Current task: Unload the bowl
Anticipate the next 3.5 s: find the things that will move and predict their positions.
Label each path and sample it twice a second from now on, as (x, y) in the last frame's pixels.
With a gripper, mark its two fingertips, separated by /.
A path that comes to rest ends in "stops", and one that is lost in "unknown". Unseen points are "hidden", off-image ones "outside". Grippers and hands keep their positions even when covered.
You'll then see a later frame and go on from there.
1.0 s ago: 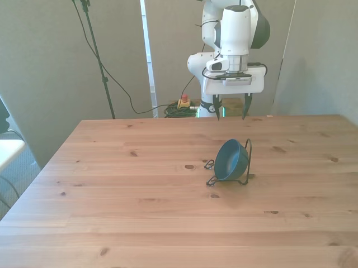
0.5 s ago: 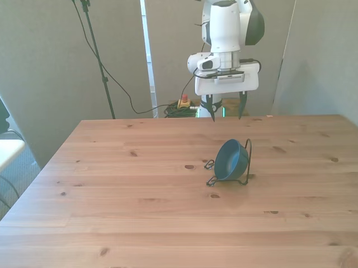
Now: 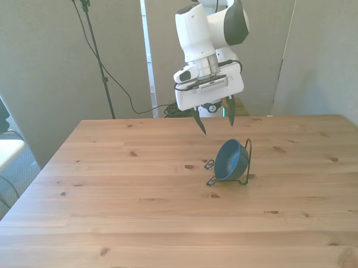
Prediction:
blue bowl: (232, 160) (232, 160) (232, 160) (232, 160) (230, 160) (224, 155) (214, 133) (200, 129)
gripper: (207, 132)/(231, 124) (224, 148)/(244, 135) (229, 152)/(248, 137) (232, 153)/(245, 142) (233, 150)/(239, 144) (233, 143)/(233, 143) (224, 119)/(224, 119) (209, 124)/(209, 124)

